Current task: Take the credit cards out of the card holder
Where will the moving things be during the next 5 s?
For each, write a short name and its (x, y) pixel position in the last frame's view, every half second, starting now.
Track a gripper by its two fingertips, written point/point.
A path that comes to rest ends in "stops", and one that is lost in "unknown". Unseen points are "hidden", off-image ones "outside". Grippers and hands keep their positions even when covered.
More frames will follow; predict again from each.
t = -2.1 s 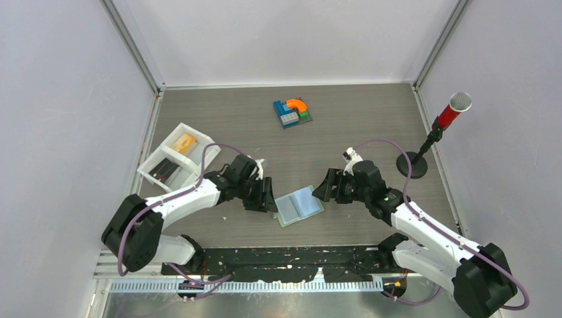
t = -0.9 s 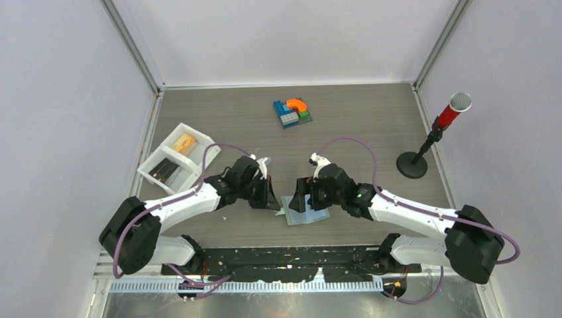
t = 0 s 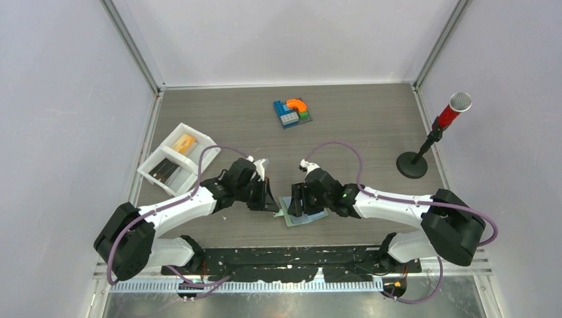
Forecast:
robot's right gripper: (289, 211)/(302, 208) (290, 208)/(303, 206) (289, 209)/(304, 206) (287, 213)/(302, 210) (293, 210)/(306, 207) (304, 207)/(318, 204) (284, 201)/(299, 196) (279, 217)/(294, 211) (278, 219)/(295, 212) (283, 212)/(299, 206) (284, 215)/(300, 209)

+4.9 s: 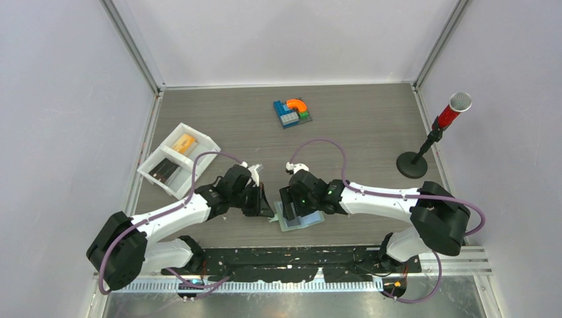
green card holder: (299, 214) (299, 215) (299, 215) (298, 216) (291, 218) (289, 219) stops
robot's left gripper: (273, 214)/(273, 214) (274, 214)/(275, 214) (274, 214)/(274, 214) (269, 217)/(270, 217) (260, 211)/(264, 211) (275, 210)/(280, 210) (287, 208)/(292, 208) (281, 212)/(286, 211) (282, 214)/(287, 213) stops
robot's right gripper: (284, 215)/(301, 209) (285, 216)/(299, 210) (289, 211)/(304, 206) (297, 210)/(312, 206) (302, 205)/(314, 201) (295, 208)/(302, 206) (297, 211)/(303, 211) stops

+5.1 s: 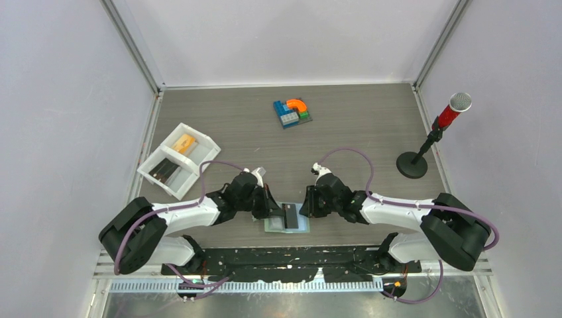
black credit card: (290, 216) (285, 214) (280, 210) (279, 206) (276, 196) (278, 195) (279, 200) (276, 212) (271, 223) (269, 228) (264, 221)
robot's left gripper: (283, 213)/(284, 213) (278, 211)/(279, 211) (274, 207)/(275, 207) (273, 203)/(273, 203) (268, 193)/(268, 193) (270, 193)/(271, 193) (258, 196)/(266, 196) (256, 198)/(265, 200) (263, 209)/(268, 210) (264, 215)/(267, 215) (264, 215)/(265, 215)
robot's right gripper: (301, 212)/(305, 211) (298, 208)/(305, 206) (291, 205)/(298, 203) (284, 207)/(291, 206) (278, 196)/(289, 195) (276, 196)/(277, 197) (277, 203)/(277, 203) (274, 223)/(274, 223) (269, 229)/(269, 229) stops

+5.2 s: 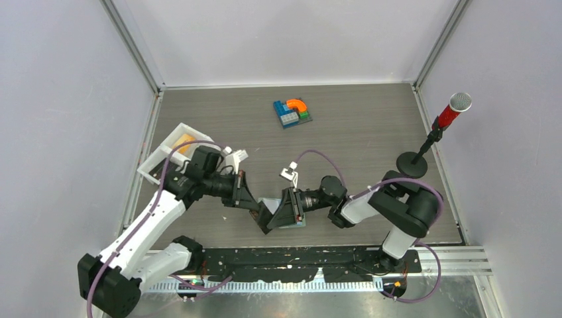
black credit card: (263, 218) (221, 183) (175, 160) (159, 159) (159, 162) (162, 167) (163, 170) (163, 170) hidden (163, 170) (163, 170)
robot's left gripper: (258, 207)/(258, 207) (212, 172)/(212, 172) (160, 151)/(160, 151) (146, 160)/(146, 159) (146, 162)/(146, 161) (148, 167)/(148, 163) (145, 161)/(147, 155) (185, 162)/(189, 156) (234, 203)/(240, 199) (250, 208)/(256, 204) (259, 207)/(259, 206)
robot's right gripper: (268, 226)/(266, 225) (270, 212)/(275, 206) (277, 211)/(288, 201) (278, 211)/(290, 201) (283, 206)/(295, 195) (286, 205)/(299, 194) (291, 205)/(306, 196) (290, 206)/(307, 200) (291, 206)/(309, 203) (288, 210)/(305, 208) (282, 210)/(303, 207)

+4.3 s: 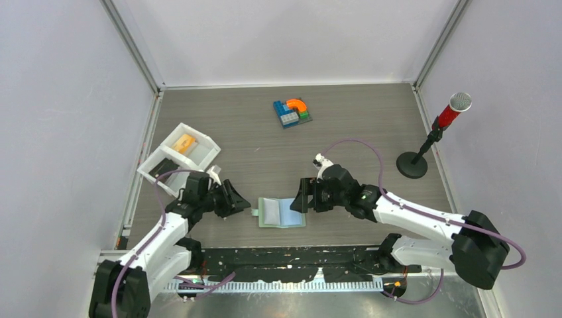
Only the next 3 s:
robot's left gripper: (243, 208)/(249, 204) (257, 207)/(259, 206) (261, 207)/(261, 207) (261, 209)/(262, 209) (260, 209)/(260, 209) (257, 211)/(258, 211) (236, 190)/(247, 189)
robot's right gripper: (291, 207)/(308, 206) (281, 208)/(301, 205) (284, 210)/(307, 206) (282, 212)/(305, 207) (287, 211)/(297, 208) (287, 209)/(301, 205) (303, 185)/(329, 181)

